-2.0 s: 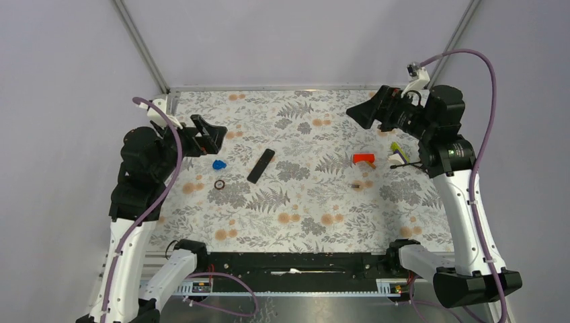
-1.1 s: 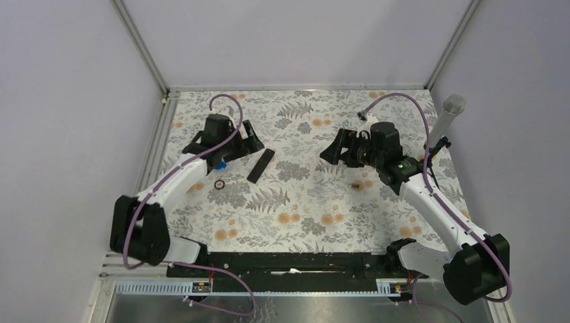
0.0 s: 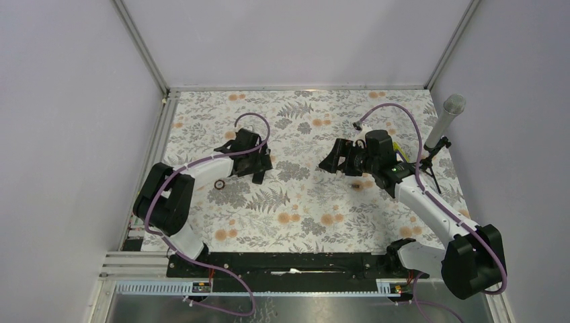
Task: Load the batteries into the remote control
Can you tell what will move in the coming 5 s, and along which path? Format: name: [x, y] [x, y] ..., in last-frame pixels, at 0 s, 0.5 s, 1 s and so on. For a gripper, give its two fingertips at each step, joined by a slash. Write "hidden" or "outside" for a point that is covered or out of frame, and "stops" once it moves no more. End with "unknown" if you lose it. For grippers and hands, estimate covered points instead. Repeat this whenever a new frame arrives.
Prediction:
black remote control: [261, 167] [261, 167] [261, 167] [268, 165] [295, 147] [301, 133] [299, 132] [298, 131] [295, 122] [296, 122] [293, 128]
black battery cover: hidden hidden hidden hidden [297, 158] [295, 150] [292, 151] [291, 150] [291, 142] [293, 142] [291, 146]
robot's left gripper: [252, 172]/[271, 167] [249, 164]/[268, 160] [253, 169]/[265, 168] [265, 170]/[274, 170] [295, 153]/[301, 151] [304, 135]/[306, 132] [298, 137]/[299, 135] [297, 137]/[298, 134] [296, 128]/[296, 125] [297, 128]/[297, 126] [290, 128]/[297, 123]
robot's right gripper: [320, 165]/[337, 167] [319, 167]/[337, 170] [319, 168]/[336, 170] [314, 171]/[329, 173] [303, 167]/[313, 170] [312, 155]/[318, 155] [312, 129]/[321, 132] [301, 134]/[307, 136] [289, 144]/[293, 144] [284, 145]/[286, 145] [284, 152]/[288, 151]

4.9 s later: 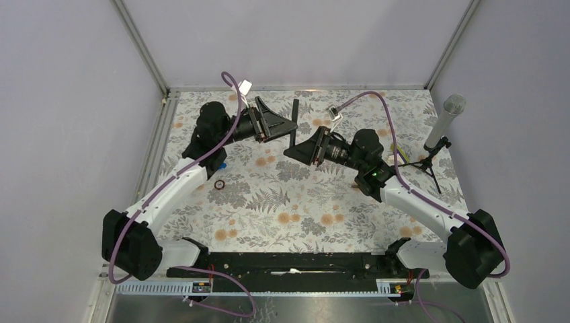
black remote control: [294, 127] [284, 136] [277, 141] [276, 138] [276, 120] [275, 117] [275, 116] [274, 113] [268, 114] [266, 117] [268, 119]
black battery cover: [292, 145] [286, 153] [281, 157] [279, 154] [282, 139] [283, 135] [283, 135] [284, 132] [277, 132] [274, 135] [276, 137]
robot's left gripper: [291, 129]/[297, 124] [282, 132]/[293, 128] [280, 136]/[282, 135] [279, 132]/[281, 132] [279, 111]/[281, 110] [278, 109]/[279, 108] [277, 106]/[277, 104] [276, 104]/[275, 101] [269, 104]/[269, 102] [269, 109]/[269, 107] [269, 112]/[270, 110]
robot's right gripper: [284, 151]/[287, 150] [278, 160]/[285, 157] [274, 163]/[281, 160] [270, 164]/[285, 159] [276, 141]/[287, 147] [277, 128]/[282, 133] [278, 128]/[278, 130] [280, 131]/[281, 132] [271, 134]/[275, 137] [263, 131]/[265, 135] [266, 136]/[266, 137]

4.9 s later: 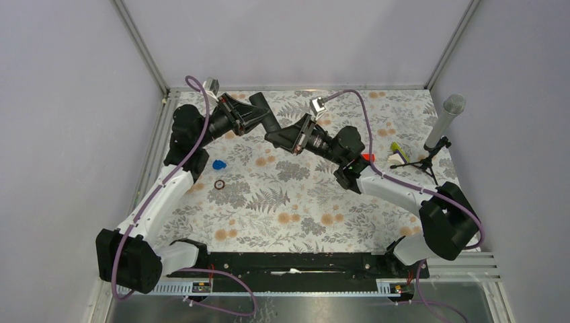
robot's right gripper: [266, 135]/[266, 136] [268, 140]/[268, 140] [268, 143]/[270, 143] [262, 126]/[265, 129] [266, 135]/[267, 136] [267, 139]/[267, 139] [264, 133]/[269, 139] [273, 138]/[278, 147] [275, 139]/[278, 143] stops

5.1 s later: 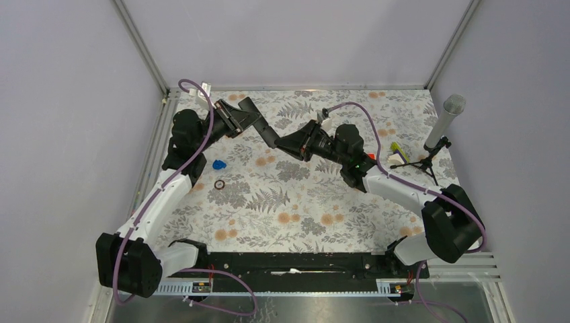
black remote control: [259, 122] [257, 123] [256, 125] [256, 126] [257, 128] [257, 127] [255, 126] [254, 126] [251, 130] [244, 136] [241, 136]
black battery cover: [271, 139] [269, 140] [268, 142] [268, 143] [268, 144] [267, 144] [266, 143] [265, 142] [273, 145] [294, 173] [305, 191]
robot's left gripper: [258, 114]/[259, 114] [256, 115]/[257, 114] [256, 118]/[257, 117] [256, 119]/[257, 118] [256, 120]/[257, 119] [256, 119]/[257, 118] [254, 119]/[256, 118] [253, 120]/[254, 119] [249, 123]/[251, 122] [242, 130]/[244, 129] [242, 128]/[244, 128]
robot's right gripper: [276, 140]/[276, 144] [274, 143]/[274, 144] [273, 137]/[276, 148] [269, 140]/[272, 147] [273, 142]/[274, 145] [272, 140]/[274, 146] [271, 140]/[273, 147] [271, 141]/[271, 142] [274, 138]/[274, 139] [297, 171]/[298, 171] [309, 193]/[314, 195]

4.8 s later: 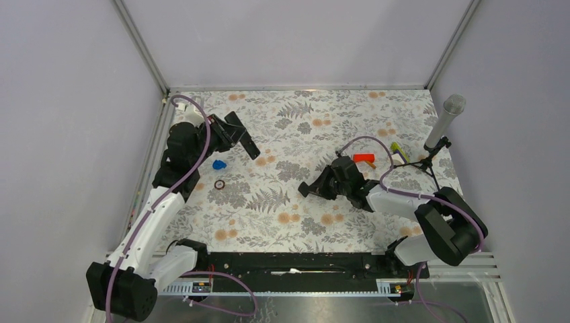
black remote control: [242, 136] [240, 137] [241, 141] [260, 151] [261, 151] [259, 147] [262, 143] [273, 140] stops
small battery: hidden hidden [355, 186] hidden [355, 186] [349, 177] [331, 159] [292, 143] [283, 148] stops
robot's left gripper: [242, 129]/[244, 128] [239, 130]/[241, 129] [241, 135]/[244, 134] [264, 144]/[265, 144] [265, 144]/[266, 145] [264, 143]/[266, 143] [261, 136]/[262, 135] [275, 132]/[276, 131] [277, 129]/[278, 128] stops
robot's right gripper: [308, 189]/[309, 190] [315, 179]/[331, 183] [341, 177]/[358, 173] [349, 190]/[361, 178] [352, 186]/[358, 178] [354, 183]/[355, 182] [330, 143]/[331, 143] [290, 138]/[291, 138] [278, 143]/[279, 142] [279, 143]/[280, 143] [277, 148]/[279, 146]

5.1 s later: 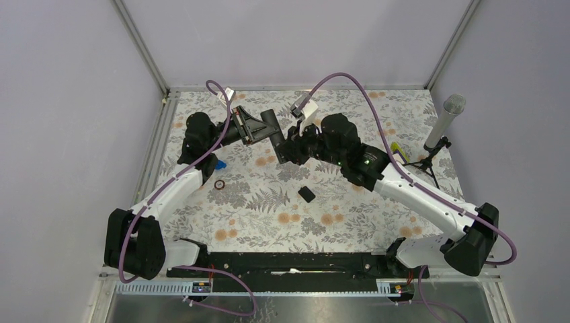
black remote control: [275, 137] [274, 135] [274, 135] [274, 134] [274, 134] [275, 130] [275, 126] [274, 124] stops
small battery: [281, 152] [281, 152] [281, 151] [281, 151] [282, 151] [282, 147] [283, 142] [283, 140] stops
robot's left gripper: [278, 129]/[279, 128] [278, 128]/[279, 127] [278, 127]/[278, 126] [278, 127]/[278, 126] [278, 127]/[278, 126] [278, 125]/[278, 124] [276, 116]/[276, 115] stops
robot's right gripper: [276, 148]/[279, 146] [277, 149]/[280, 147] [277, 146]/[280, 145] [276, 147]/[281, 144] [275, 144]/[284, 139] [278, 134]/[302, 129] [281, 133]/[300, 139] [279, 124]/[293, 135] [278, 125]/[288, 134] stops

